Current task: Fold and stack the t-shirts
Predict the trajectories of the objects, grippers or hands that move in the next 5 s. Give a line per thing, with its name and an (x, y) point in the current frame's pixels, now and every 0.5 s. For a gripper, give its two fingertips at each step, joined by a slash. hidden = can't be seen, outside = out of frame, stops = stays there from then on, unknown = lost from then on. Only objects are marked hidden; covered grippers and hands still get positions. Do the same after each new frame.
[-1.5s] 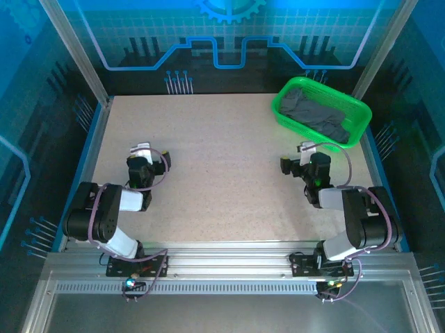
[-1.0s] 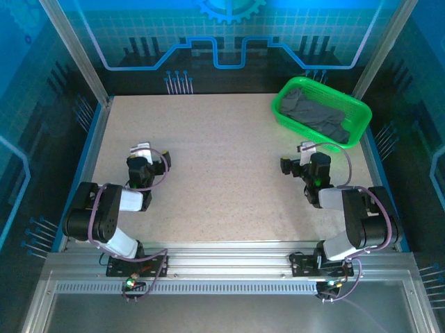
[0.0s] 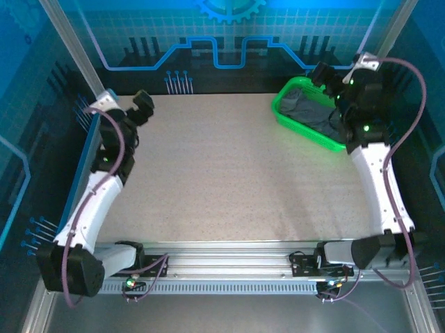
dark grey t-shirt: (314, 115) (314, 114) (313, 114) (312, 113) (290, 84) (265, 105) (240, 139) (225, 159) (223, 157) (219, 141) (216, 109)
robot's left gripper: (121, 110)/(143, 95) (184, 119)/(203, 106) (197, 122)/(213, 112) (197, 123)/(211, 114) (193, 125)/(208, 116) (173, 135)/(190, 125) (179, 159)/(191, 146) (198, 167)/(201, 154) (197, 152)/(197, 152) (191, 124)/(191, 123) (185, 59)/(185, 59)
robot's right gripper: (322, 67)/(349, 79) (302, 99)/(321, 111) (296, 115)/(307, 124) (305, 96)/(305, 96) (304, 34)/(304, 34) (236, 103)/(242, 104) (255, 147)/(267, 150) (248, 150)/(260, 156) (246, 135)/(253, 140) (251, 114)/(251, 114) (271, 39)/(271, 39)

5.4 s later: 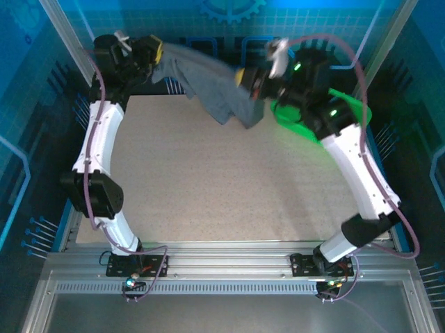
dark grey t-shirt: (213, 83) (207, 107) (202, 131) (197, 151) (192, 148) (185, 149) (181, 150) (180, 150) (180, 150) (186, 130) (211, 103)
green plastic basket: (322, 114) (322, 114) (322, 114) (322, 114) (326, 113) (332, 114) stops
robot's left gripper: (159, 48)/(160, 42) (147, 157)/(155, 146) (172, 204)/(179, 194) (178, 199)/(178, 199) (151, 184)/(151, 184) (136, 189)/(136, 189) (127, 179)/(127, 179) (128, 179)/(128, 179) (129, 177)/(129, 177) (132, 146)/(132, 145) (95, 80)/(95, 80)
robot's right gripper: (239, 77)/(239, 77) (216, 164)/(227, 164) (228, 151)/(238, 152) (249, 143)/(259, 146) (262, 120)/(269, 124) (280, 119)/(287, 124) (264, 129)/(275, 134) (263, 140)/(272, 142) (267, 144)/(267, 144) (275, 109)/(275, 109) (317, 59)/(317, 60)

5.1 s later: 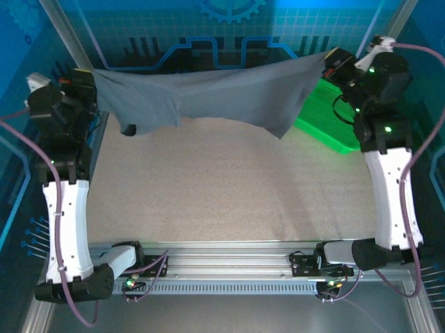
dark grey t-shirt: (217, 97) (219, 135) (212, 136) (205, 138) (198, 139) (198, 139) (197, 139) (190, 148) (190, 148) (196, 154) (203, 159)
robot's left gripper: (85, 72)/(85, 71) (116, 58)/(116, 58) (103, 20)/(103, 20) (109, 114)/(108, 104) (149, 201)/(154, 189) (170, 223)/(177, 212) (171, 214)/(171, 214) (144, 218)/(144, 218) (146, 215)/(146, 215) (146, 212)/(147, 212) (147, 221)/(147, 221)
robot's right gripper: (332, 53)/(332, 53) (307, 46)/(307, 46) (302, 20)/(302, 20) (313, 101)/(316, 106) (289, 162)/(300, 170) (282, 166)/(293, 172) (284, 162)/(295, 168) (282, 159)/(292, 165) (272, 171)/(281, 176) (279, 178)/(280, 178) (295, 195)/(295, 195)

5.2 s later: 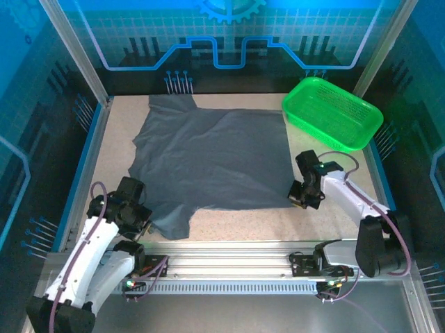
dark grey t-shirt: (205, 162) (208, 160) (209, 150) (210, 145) (210, 145) (210, 145) (210, 145) (209, 145) (206, 151) (201, 172) (200, 176)
robot's left gripper: (146, 228)/(146, 227) (146, 202)/(146, 202) (153, 156)/(154, 155) (151, 144)/(151, 144) (153, 141)/(153, 141) (141, 154)/(150, 145) (133, 192)/(141, 181) (136, 189)/(137, 186) (126, 191)/(126, 191) (118, 219)/(119, 219) (114, 227)/(120, 216)
robot's right gripper: (296, 204)/(296, 204) (295, 193)/(295, 193) (293, 171)/(293, 171) (291, 160)/(291, 160) (289, 159)/(289, 159) (292, 155)/(303, 161) (288, 175)/(298, 181) (291, 178)/(293, 179) (288, 187)/(288, 187) (291, 210)/(291, 210) (284, 205)/(296, 210)

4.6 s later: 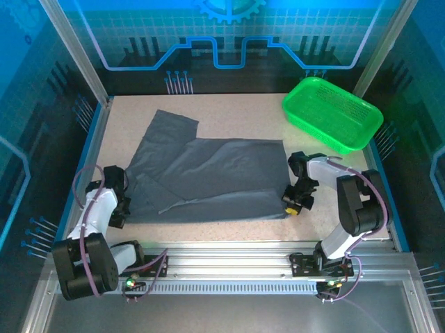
dark grey t-shirt: (200, 175) (200, 176) (200, 177) (200, 177) (200, 177) (200, 177) (200, 177) (200, 177) (200, 177) (194, 179) (191, 180)
robot's left gripper: (117, 221)/(117, 220) (117, 220)/(124, 207) (150, 224)/(155, 211) (161, 214)/(163, 210) (168, 189)/(168, 189) (180, 177)/(180, 177) (186, 175)/(186, 175) (175, 170)/(186, 169) (149, 193)/(154, 188) (134, 200)/(138, 193) (141, 154)/(146, 144)
robot's right gripper: (291, 213)/(291, 213) (281, 194)/(294, 200) (250, 175)/(262, 179) (249, 175)/(260, 179) (249, 175)/(260, 179) (250, 175)/(261, 179) (251, 175)/(262, 179) (263, 178)/(272, 182) (278, 198)/(286, 200) (266, 201)/(276, 203) (270, 146)/(279, 151)

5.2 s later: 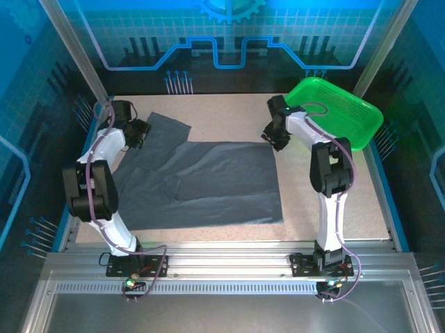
dark grey t-shirt: (191, 180) (191, 180) (191, 180) (191, 180) (191, 180) (191, 181) (191, 182) (192, 186) (194, 194) (194, 196) (194, 198)
robot's left gripper: (143, 140)/(148, 130) (146, 128)/(150, 118) (142, 120)/(145, 111) (140, 112)/(145, 104) (152, 125)/(159, 117) (152, 128)/(152, 128) (144, 122)/(144, 122) (132, 154)/(132, 153) (116, 179)/(116, 179) (111, 197)/(111, 197) (113, 207)/(113, 206)
robot's right gripper: (267, 141)/(274, 147) (266, 145)/(270, 150) (267, 145)/(267, 145) (263, 145)/(263, 145) (262, 146)/(262, 146) (262, 146)/(262, 146) (265, 143)/(265, 143) (268, 143)/(268, 143) (275, 163)/(275, 163) (277, 179)/(277, 179) (277, 188)/(277, 188)

